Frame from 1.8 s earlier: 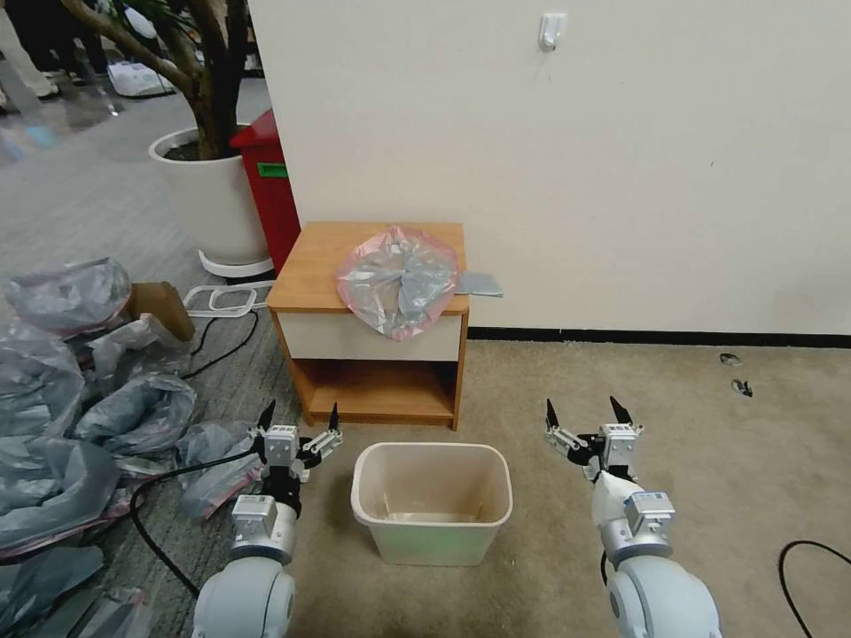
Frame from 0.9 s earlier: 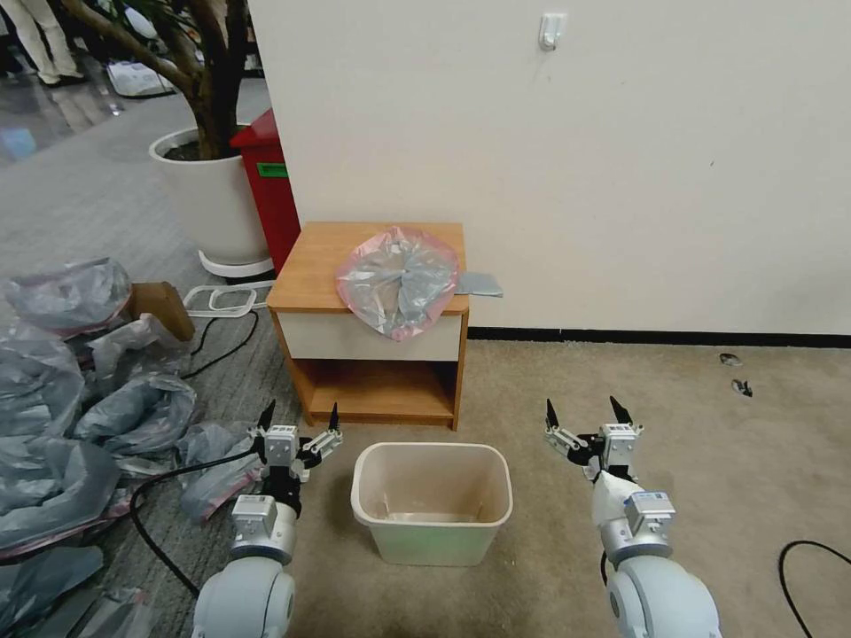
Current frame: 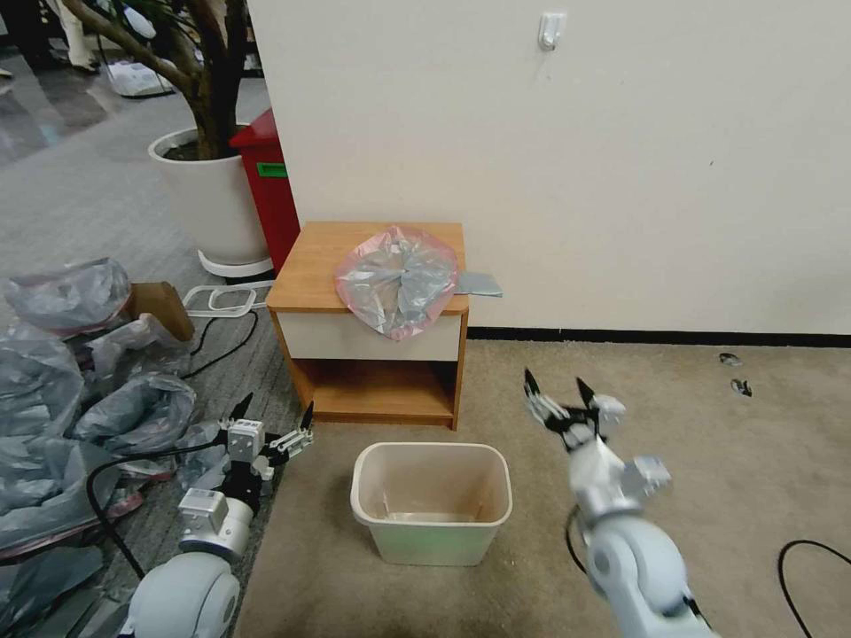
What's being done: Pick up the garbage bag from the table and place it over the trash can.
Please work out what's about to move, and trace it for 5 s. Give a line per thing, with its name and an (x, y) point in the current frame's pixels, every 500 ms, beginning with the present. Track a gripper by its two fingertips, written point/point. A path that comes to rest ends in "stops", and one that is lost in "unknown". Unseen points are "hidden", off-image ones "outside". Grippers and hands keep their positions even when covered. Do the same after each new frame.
gray garbage bag with pink rim: (402, 282) (402, 282) (402, 282) (402, 282) (397, 287) (381, 337) (363, 425) (374, 450) (384, 469) stops
robot's left gripper: (253, 398)/(312, 405) (242, 402)/(304, 408) (228, 410)/(292, 415) (228, 411)/(292, 415) (227, 411)/(291, 415) (220, 407)/(285, 407) (197, 398)/(265, 394) (209, 401)/(276, 397) (284, 410)/(342, 423) (300, 423)/(358, 443) (312, 427)/(368, 448)
robot's right gripper: (580, 382)/(529, 374) (511, 323)/(491, 294) (491, 302)/(475, 270) (480, 285)/(472, 269) (473, 276)/(473, 275) (450, 312)/(450, 311) (443, 432)/(443, 432) (451, 469)/(451, 469) (489, 471)/(466, 460) (532, 475)/(480, 448) (560, 466)/(506, 436)

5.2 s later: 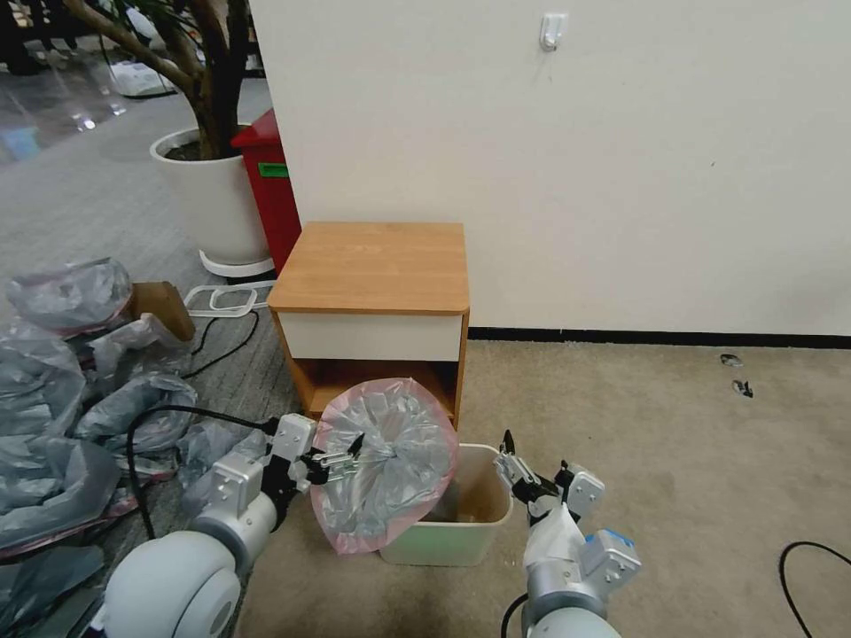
gray garbage bag with pink rim: (387, 465) (387, 465) (392, 466) (398, 467) (401, 472) (402, 479) (400, 472) (393, 442) (391, 430) stops
cream plastic trash can: (431, 502) (431, 502) (431, 502) (431, 502) (434, 506) (439, 512) (440, 504) (436, 475) (438, 465) stops
robot's left gripper: (305, 415)/(363, 437) (331, 431)/(383, 446) (330, 458)/(375, 474) (354, 460)/(388, 471) (369, 468)/(377, 469) (367, 478)/(373, 479) (373, 467)/(378, 467) (355, 423)/(361, 424) stops
robot's right gripper: (562, 464)/(509, 433) (578, 464)/(523, 433) (584, 464)/(530, 431) (592, 463)/(537, 430) (587, 461)/(532, 429) (587, 457)/(531, 426) (583, 444)/(528, 414) (473, 425)/(417, 433) (452, 440)/(402, 448) (439, 432)/(397, 434) (424, 430)/(409, 431)

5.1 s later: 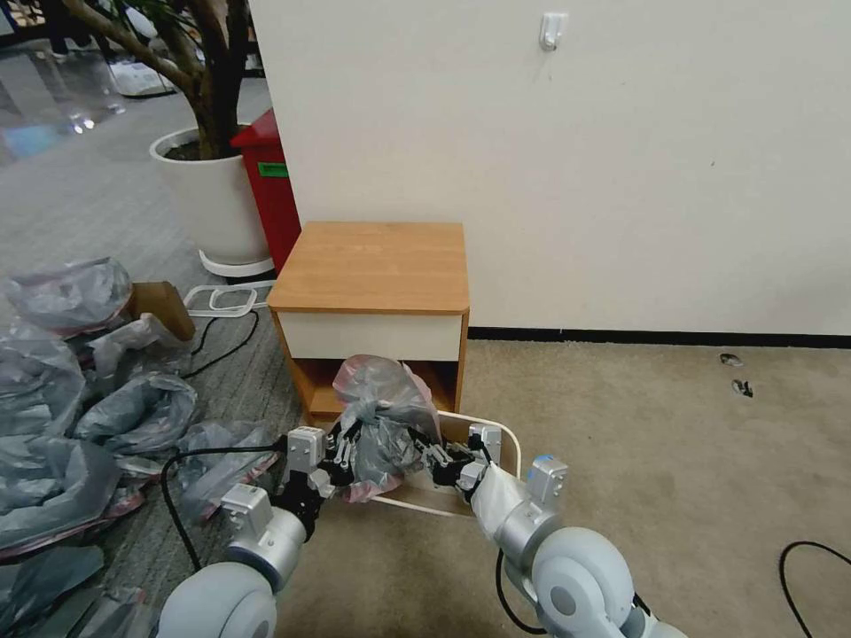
gray garbage bag with pink rim: (387, 425) (384, 425) (406, 433) (425, 433) (418, 421) (418, 413) (418, 409) (427, 415) (425, 416) (423, 416) (411, 411)
cream plastic trash can: (436, 460) (429, 459) (432, 473) (431, 463) (425, 443) (415, 429) (415, 427) (423, 431) (423, 433) (422, 433) (407, 419)
robot's left gripper: (356, 417)/(362, 418) (351, 416)/(357, 417) (354, 420)/(360, 421) (352, 409)/(357, 410) (344, 395)/(350, 395) (335, 396)/(341, 396) (334, 393)/(340, 393) (342, 395)/(348, 395) (344, 399)/(350, 399) (341, 397)/(346, 397) (328, 394)/(333, 394)
robot's right gripper: (422, 431)/(411, 432) (416, 431)/(416, 431) (461, 395)/(461, 395) (505, 402)/(505, 402) (523, 420)/(508, 423) (565, 384)/(524, 375) (492, 449)/(447, 430) (472, 454)/(427, 437) (452, 439)/(430, 429) (441, 429)/(441, 429) (437, 436)/(437, 436)

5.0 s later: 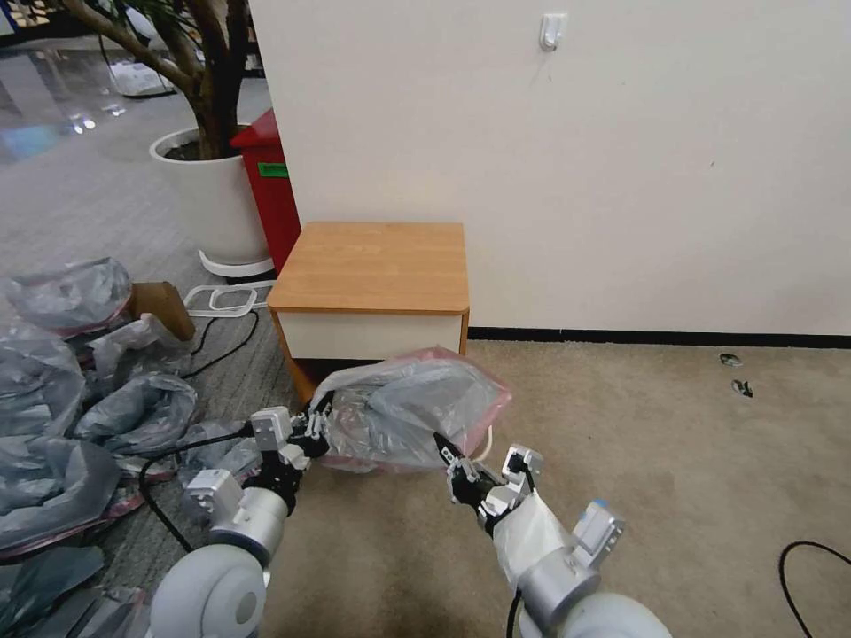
gray garbage bag with pink rim: (411, 411) (399, 407) (404, 401) (412, 397) (402, 398) (398, 414) (405, 428) (410, 433) (410, 436) (415, 429) (424, 419)
cream plastic trash can: (407, 419) (398, 405) (400, 394) (407, 391) (400, 392) (396, 403) (402, 414) (407, 419) (409, 420) (415, 418) (423, 413)
robot's right gripper: (437, 436)/(437, 436) (432, 452)/(432, 452) (452, 449)/(452, 449) (472, 445)/(472, 445) (493, 457)/(462, 467) (529, 422)/(460, 449) (527, 386)/(462, 406) (515, 381)/(468, 399) (495, 388)/(484, 392) (491, 387)/(491, 387) (519, 372)/(519, 372)

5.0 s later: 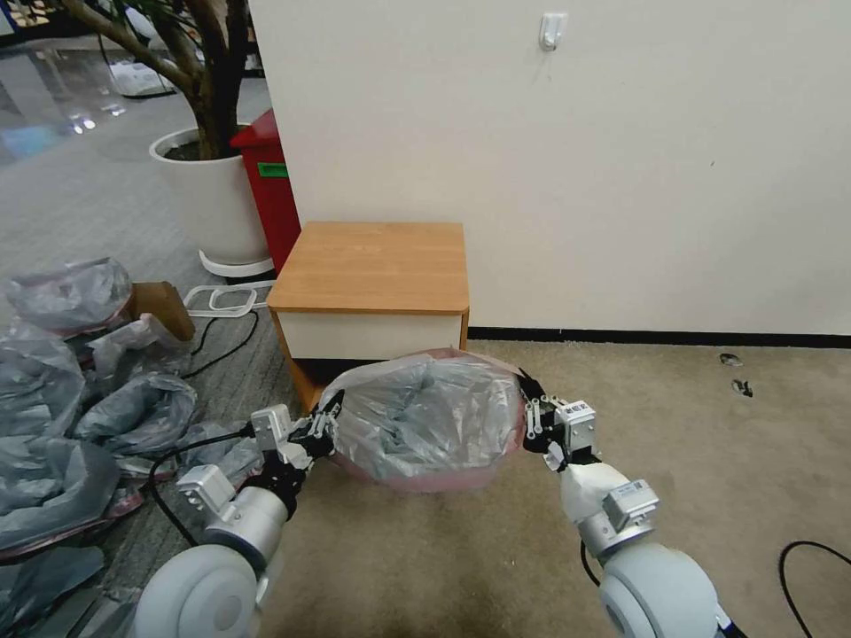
gray garbage bag with pink rim: (424, 419) (431, 405) (435, 404) (437, 396) (441, 393) (446, 393) (453, 396) (452, 397) (426, 400) (417, 429) (422, 453)
cream plastic trash can: (423, 413) (430, 404) (433, 401) (435, 396) (438, 395) (442, 397) (449, 403) (448, 404) (423, 406) (415, 436) (420, 456)
robot's left gripper: (337, 395)/(342, 394) (348, 387)/(352, 385) (352, 381)/(355, 378) (355, 380)/(358, 376) (353, 377)/(356, 373) (355, 376)/(358, 372) (357, 374)/(360, 369) (356, 374)/(359, 369) (338, 384)/(342, 381) (339, 395)/(344, 393) (351, 408)/(357, 409)
robot's right gripper: (519, 372)/(519, 372) (517, 384)/(517, 384) (515, 395)/(515, 395) (521, 388)/(521, 388) (519, 396)/(519, 396) (520, 405)/(520, 405) (524, 417)/(524, 417) (531, 421)/(531, 421) (540, 420)/(520, 433) (609, 389)/(548, 406) (500, 341)/(465, 373)

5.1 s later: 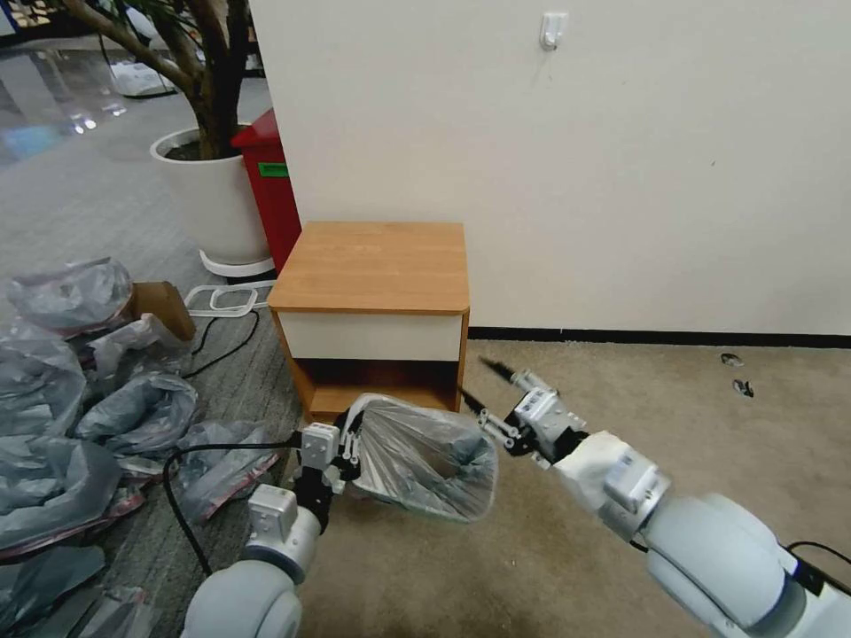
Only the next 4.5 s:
gray garbage bag with pink rim: (423, 457) (434, 465) (446, 473) (457, 477) (459, 476) (448, 475) (444, 492) (445, 502) stops
cream plastic trash can: (422, 459) (434, 466) (446, 473) (457, 477) (459, 476) (446, 476) (440, 495) (440, 506) stops
robot's left gripper: (356, 409)/(362, 410) (373, 414)/(379, 416) (386, 420)/(392, 422) (399, 423)/(405, 425) (398, 420)/(404, 421) (368, 424)/(374, 424) (367, 457)/(372, 456) (366, 470)/(371, 469) (357, 468)/(379, 464) (300, 424)/(356, 426)
robot's right gripper: (482, 363)/(458, 389) (458, 444)/(458, 444) (445, 463)/(445, 463) (429, 468)/(429, 468) (426, 466)/(425, 467) (435, 450)/(435, 450) (468, 381)/(452, 390) (501, 396)/(457, 415) (507, 400)/(453, 421) (530, 412)/(473, 423)

